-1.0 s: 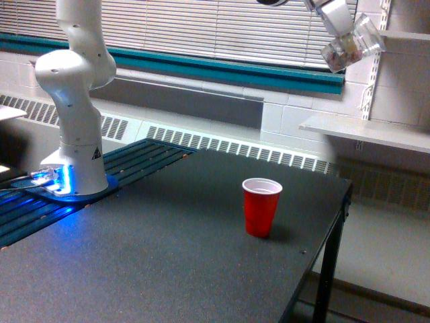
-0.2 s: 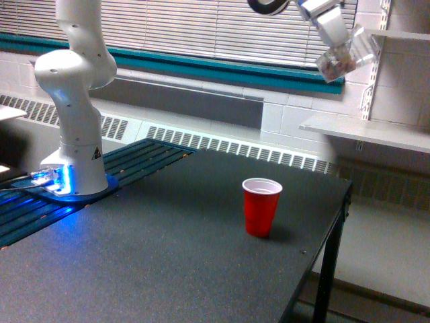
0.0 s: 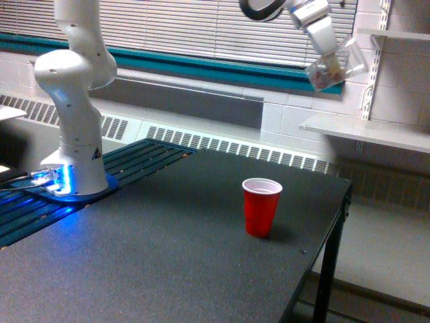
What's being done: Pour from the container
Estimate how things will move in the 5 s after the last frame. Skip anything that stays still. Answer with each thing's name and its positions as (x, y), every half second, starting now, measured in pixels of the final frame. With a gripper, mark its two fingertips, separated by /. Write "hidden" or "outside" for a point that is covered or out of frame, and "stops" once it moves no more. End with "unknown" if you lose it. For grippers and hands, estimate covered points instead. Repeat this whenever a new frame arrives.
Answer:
clear plastic container: (337, 65) (302, 83) (275, 101) (257, 117) (244, 130) (236, 139) (232, 146) (230, 150) stops
small colorful pieces: (326, 77) (292, 94) (266, 111) (248, 126) (235, 138) (228, 147) (223, 153) (223, 156) (226, 159) (230, 161) (234, 162)
gripper: (334, 70)/(334, 69) (300, 86)/(300, 86) (267, 111)/(268, 111) (251, 125)/(252, 125) (242, 134)/(243, 133) (233, 143)/(234, 141) (229, 150)/(229, 149) (227, 153)/(228, 152) stops

